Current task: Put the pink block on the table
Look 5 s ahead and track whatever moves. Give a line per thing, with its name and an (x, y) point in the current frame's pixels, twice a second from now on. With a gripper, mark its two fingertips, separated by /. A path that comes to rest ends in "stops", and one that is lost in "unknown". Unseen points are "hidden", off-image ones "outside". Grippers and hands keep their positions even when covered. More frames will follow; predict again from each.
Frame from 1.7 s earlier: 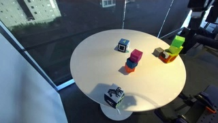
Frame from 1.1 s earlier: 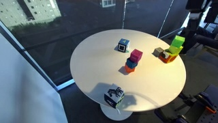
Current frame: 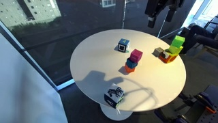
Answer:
gripper: (169, 22)/(152, 28) (154, 27)/(139, 33) (144, 35)/(130, 41) (141, 38)/(128, 44) (141, 38)/(128, 44) (140, 39)/(127, 45) (140, 43)/(128, 49) (142, 47)/(131, 53) (142, 48)/(132, 55) (142, 50)/(133, 56) (140, 52)/(134, 57)

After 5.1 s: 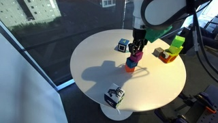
pink block: (136, 56) (139, 51) (140, 49) (140, 49) (139, 51) (138, 54) (138, 56) (136, 58) stops
gripper: (140, 52)/(135, 56) (143, 47)/(136, 51) (145, 45)/(139, 49) (144, 46)/(137, 49) (143, 49)/(136, 51) (142, 52)/(135, 54) (142, 54)/(135, 56) (144, 53)/(133, 56) (143, 51)/(132, 55) (146, 48)/(134, 52) (153, 46)/(141, 52)

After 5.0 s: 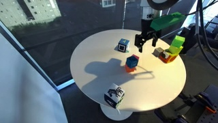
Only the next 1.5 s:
gripper: (153, 46)/(141, 52) (165, 45)/(152, 52) (177, 42)/(164, 49) (186, 36)/(174, 43)

